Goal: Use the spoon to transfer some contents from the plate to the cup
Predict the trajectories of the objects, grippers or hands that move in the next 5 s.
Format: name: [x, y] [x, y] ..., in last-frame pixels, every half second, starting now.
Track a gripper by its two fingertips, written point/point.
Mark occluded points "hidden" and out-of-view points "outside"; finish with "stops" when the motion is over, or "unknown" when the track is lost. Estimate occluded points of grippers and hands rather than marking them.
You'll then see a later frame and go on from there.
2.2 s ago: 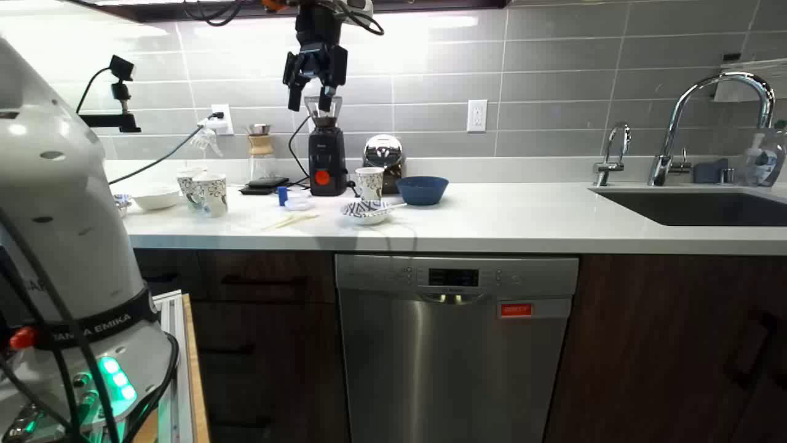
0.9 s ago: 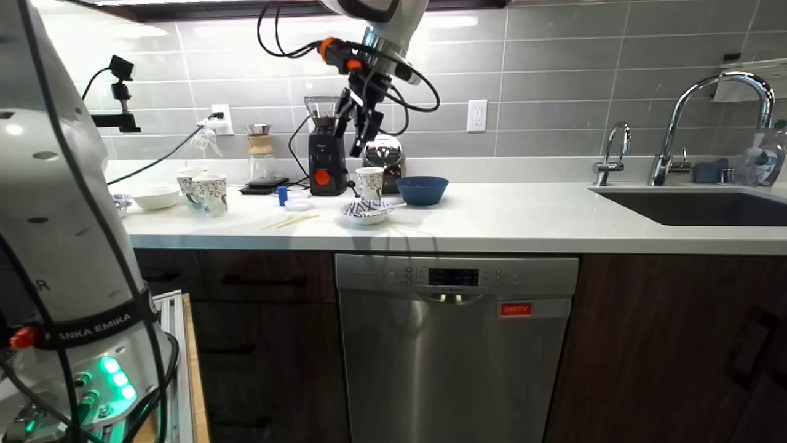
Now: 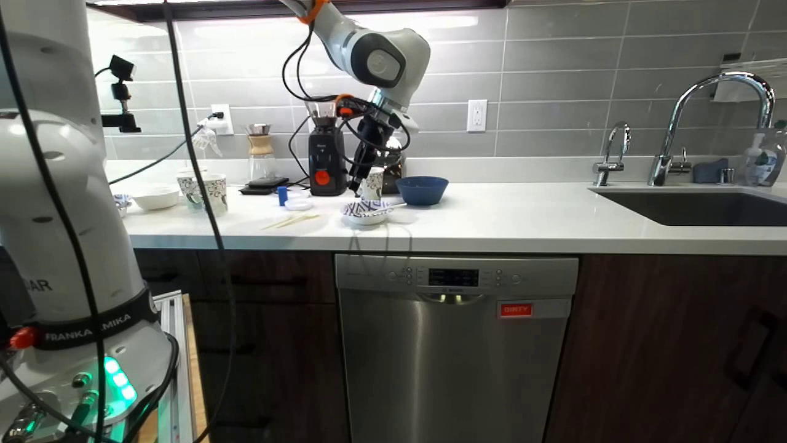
white plastic spoon: [382, 209] [382, 209] [382, 209] [382, 209] [382, 209] [382, 208] [382, 200] [382, 193] [382, 197] [382, 201] [377, 202]
gripper: [354, 190]/[354, 178] [354, 189]/[355, 177] [365, 198]/[365, 185] [376, 207]/[375, 196] [382, 212]/[381, 205] [381, 214]/[381, 212] [377, 205]/[378, 204] [383, 197]/[383, 196] [383, 202]/[384, 200] stops

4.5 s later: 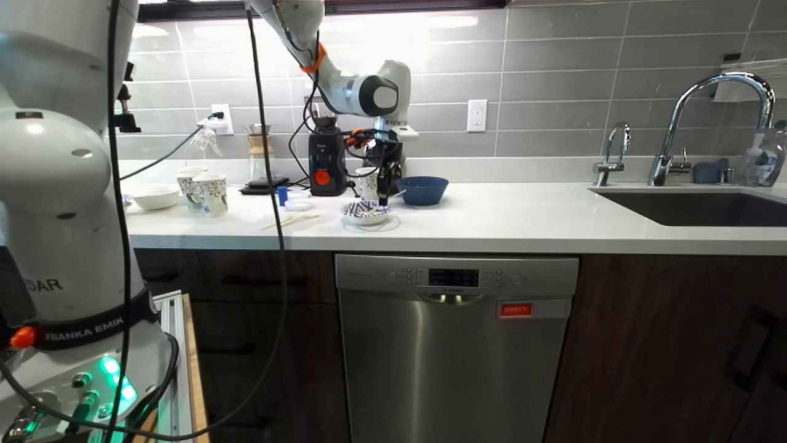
white plastic spoon: [382, 201] [377, 202] [372, 203] [368, 204] [364, 205] [361, 206] [354, 207] [347, 207] [345, 201] [347, 190] [357, 171]
blue and white patterned plate: [365, 213] [362, 212] [358, 212] [355, 212] [352, 212] [351, 212] [346, 211] stops
gripper: [384, 205]/[385, 204] [381, 206]/[382, 204] [375, 205]/[376, 203] [371, 205]/[372, 204] [366, 205]/[367, 204] [364, 206]/[364, 205] [358, 208]/[358, 207] [348, 209]/[349, 208] [346, 204]/[347, 203] [348, 194]/[349, 193] [360, 173]/[361, 172]

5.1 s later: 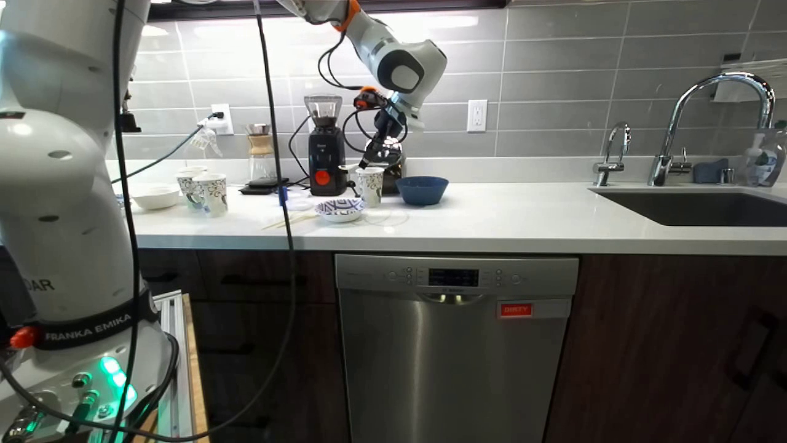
white plastic spoon: [360, 166] [373, 148] [381, 158] [380, 159] [381, 157] [376, 158] [372, 157] [363, 148] [358, 151] [358, 166] [358, 185]
gripper: [362, 168]/[363, 166] [373, 155]/[374, 153] [384, 164]/[385, 162] [383, 167]/[383, 166] [388, 162]/[388, 161] [382, 162]/[381, 161] [376, 153]/[375, 152] [367, 136]/[366, 135] [363, 146]/[363, 144] [362, 161]/[363, 159] [362, 188]/[363, 186]

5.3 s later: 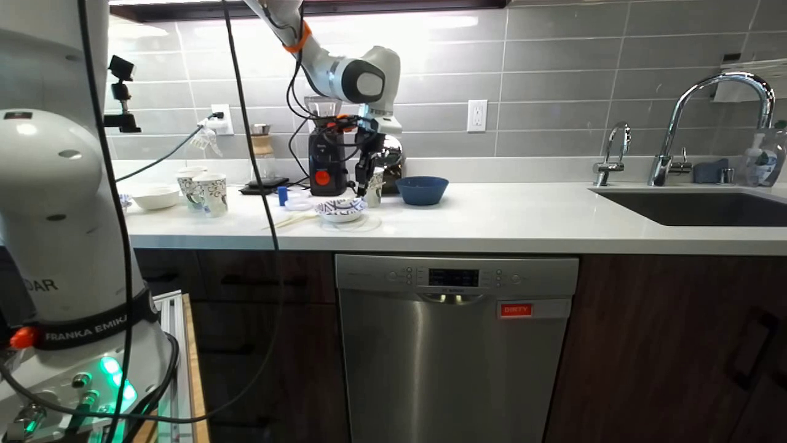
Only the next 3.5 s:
gripper: [362, 195]/[364, 194] [359, 200]/[360, 199] [355, 206]/[356, 205] [355, 210]/[356, 209] [352, 203]/[356, 199] [359, 176]/[357, 176] [343, 148]/[333, 155] [335, 142]/[323, 151]

